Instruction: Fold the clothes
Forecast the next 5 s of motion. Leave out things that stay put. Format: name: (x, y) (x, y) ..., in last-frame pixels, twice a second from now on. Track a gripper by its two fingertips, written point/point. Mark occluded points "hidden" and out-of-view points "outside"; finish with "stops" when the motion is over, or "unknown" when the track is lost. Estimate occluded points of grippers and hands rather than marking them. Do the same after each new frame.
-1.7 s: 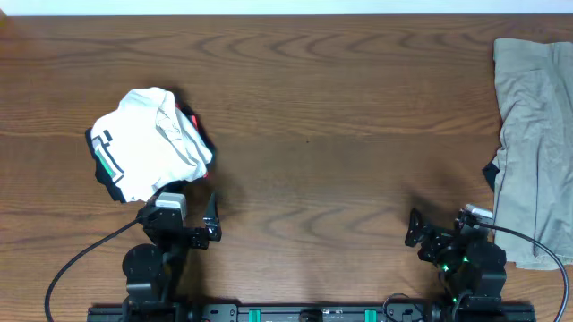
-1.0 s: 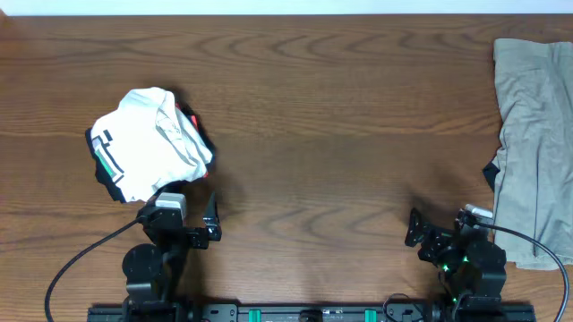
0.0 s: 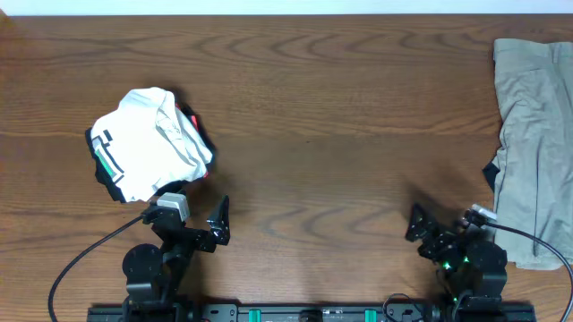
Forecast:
khaki shorts: (537, 152) (537, 152) (537, 152) (537, 152) (537, 152) (537, 152) (536, 151) (507, 130) (394, 132) (377, 140) (359, 148)
robot's left gripper: (186, 192)/(227, 198) (177, 180)/(220, 186) (168, 138)/(213, 129) (170, 150)/(215, 137) stops
robot's right gripper: (415, 205)/(451, 220) (389, 201)/(421, 193) (408, 147)/(449, 159) (437, 97)/(483, 110) (539, 80)/(571, 106) (548, 77)/outside (541, 99)/(544, 102) (517, 40)/(517, 40) (346, 79)/(348, 79) (386, 75)/(400, 77) (477, 133)/(477, 133)

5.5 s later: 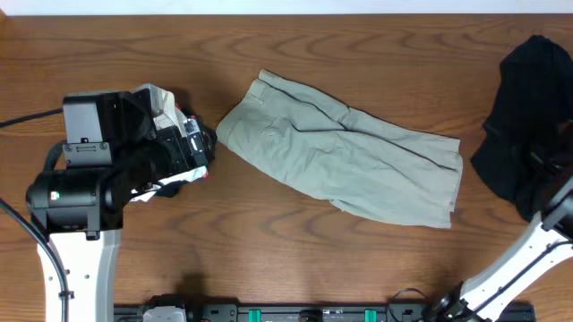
dark navy garment: (530, 127) (530, 127) (533, 127) (539, 134) (543, 142) stops
robot's left gripper: (170, 149)/(214, 135) (169, 147)/(213, 133) (169, 144)/(213, 130) (168, 142)/(213, 129) (195, 140)/(239, 141) (218, 140)/(258, 145) (219, 135)/(259, 141) (199, 140)/(243, 148) (187, 139)/(234, 148) (186, 143)/(233, 152) (186, 145)/(233, 154)
robot's right gripper: (539, 183)/(539, 183) (513, 136)/(513, 136) (511, 145)/(511, 145) (560, 158)/(560, 158) (468, 91)/(487, 102) (434, 118)/(460, 125) (370, 119)/(397, 117) (346, 146)/(346, 146) (310, 151)/(325, 139) (312, 117)/(340, 102) (311, 130)/(311, 130)

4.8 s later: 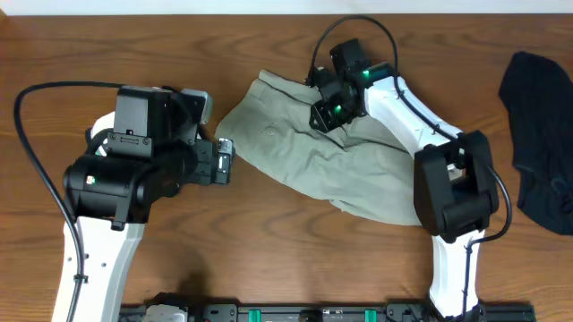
khaki shorts: (342, 155) (337, 165) (332, 176) (328, 186) (328, 187) (328, 188) (328, 188) (326, 187) (308, 186) (286, 192) (279, 193)
robot's left gripper: (186, 144)/(233, 153) (186, 143)/(233, 152) (158, 139)/(209, 144) (132, 130)/(189, 130) (165, 133)/(216, 136) (217, 139)/(256, 143) (246, 145)/(271, 149) (237, 147)/(238, 147) (181, 144)/(183, 144) (146, 127)/(147, 127) (141, 127)/(143, 126)
robot's right gripper: (311, 124)/(320, 119) (298, 161)/(298, 161) (272, 219)/(272, 219) (271, 235)/(273, 227) (310, 145)/(332, 133) (337, 131)/(363, 128) (357, 128)/(384, 131) (372, 128)/(399, 133) (406, 138)/(433, 146) (388, 174)/(413, 177) (351, 227)/(372, 223)

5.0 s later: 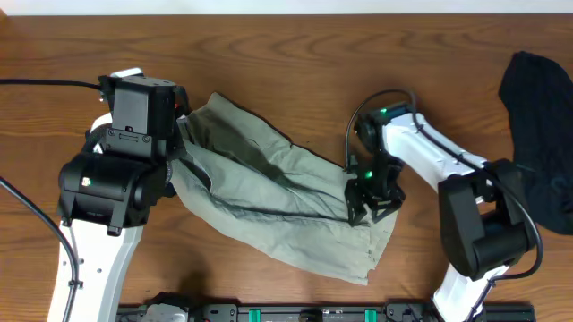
khaki shorts: (279, 193) (278, 193) (278, 193) (304, 150) (327, 120) (313, 129) (316, 135) (325, 128) (335, 118) stops
robot's left gripper: (141, 127)/(143, 126) (141, 127)/(142, 126) (141, 127)/(142, 126) (144, 94)/(145, 94) (163, 56)/(165, 56) (137, 68)/(138, 68) (164, 28)/(165, 28) outside (201, 11)/(238, 11) (170, 56)/(212, 57) (141, 102)/(188, 105)
robot's right gripper: (351, 227)/(372, 223) (350, 239)/(363, 236) (354, 218)/(354, 218) (447, 134)/(447, 134) (531, 77)/(531, 77) outside outside (528, 18)/(533, 21) (490, 53)/(512, 62) (453, 79)/(474, 84) (423, 107)/(451, 107)

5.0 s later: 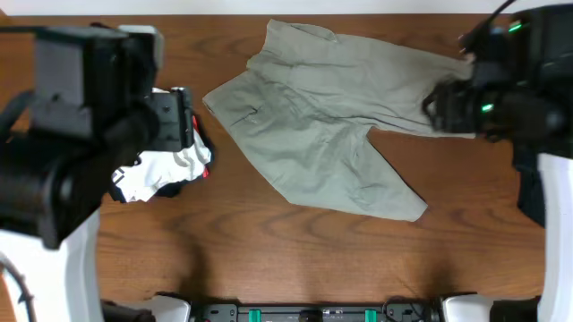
khaki shorts: (335, 118) (335, 118) (335, 118) (340, 117) (344, 113) (344, 120) (344, 121) (344, 122) (346, 130) (349, 147) (349, 150)
robot's left gripper: (141, 102)/(188, 105) (151, 105)/(196, 108) (149, 102)/(198, 105) (148, 99)/(200, 102) (148, 95)/(201, 98) (148, 95)/(201, 98) (148, 94)/(201, 97) (148, 93)/(201, 96) stops
robot's right gripper: (423, 107)/(451, 107) (361, 182)/(388, 177) (359, 215)/(384, 206) (382, 208)/(382, 208) (385, 172)/(385, 172) (388, 154)/(400, 153) (391, 177)/(414, 175) (352, 211)/(384, 199) (362, 225)/(362, 225) (357, 195)/(383, 186) (355, 210)/(385, 203)

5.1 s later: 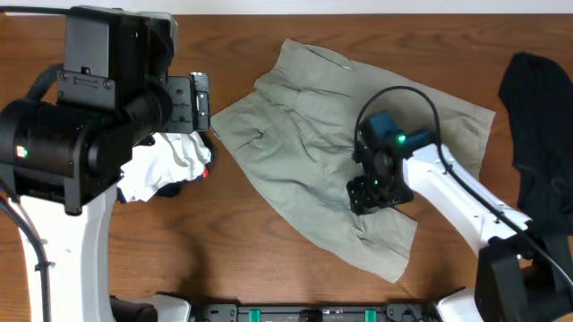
khaki shorts: (349, 150) (362, 159) (375, 147) (376, 146) (376, 146) (376, 146) (373, 150) (360, 158) (360, 158) (360, 146) (360, 134)
robot's left gripper: (147, 88)/(203, 91) (146, 87)/(204, 90) (146, 88)/(204, 91) (175, 118)/(225, 122) (220, 182)/(257, 184) (243, 186)/(270, 186) (247, 193)/(248, 193) (218, 167)/(219, 166) (218, 165)/(219, 165) (223, 159)/(224, 159) (227, 156)/(228, 155)
robot's right gripper: (353, 209)/(382, 201) (383, 226)/(383, 226) (431, 174)/(439, 177) (427, 175)/(445, 182) (425, 191)/(446, 200) (423, 188)/(443, 197) (426, 186)/(454, 200) (409, 221)/(431, 235) (402, 231)/(404, 233) (422, 182)/(422, 182) (427, 181)/(439, 190)

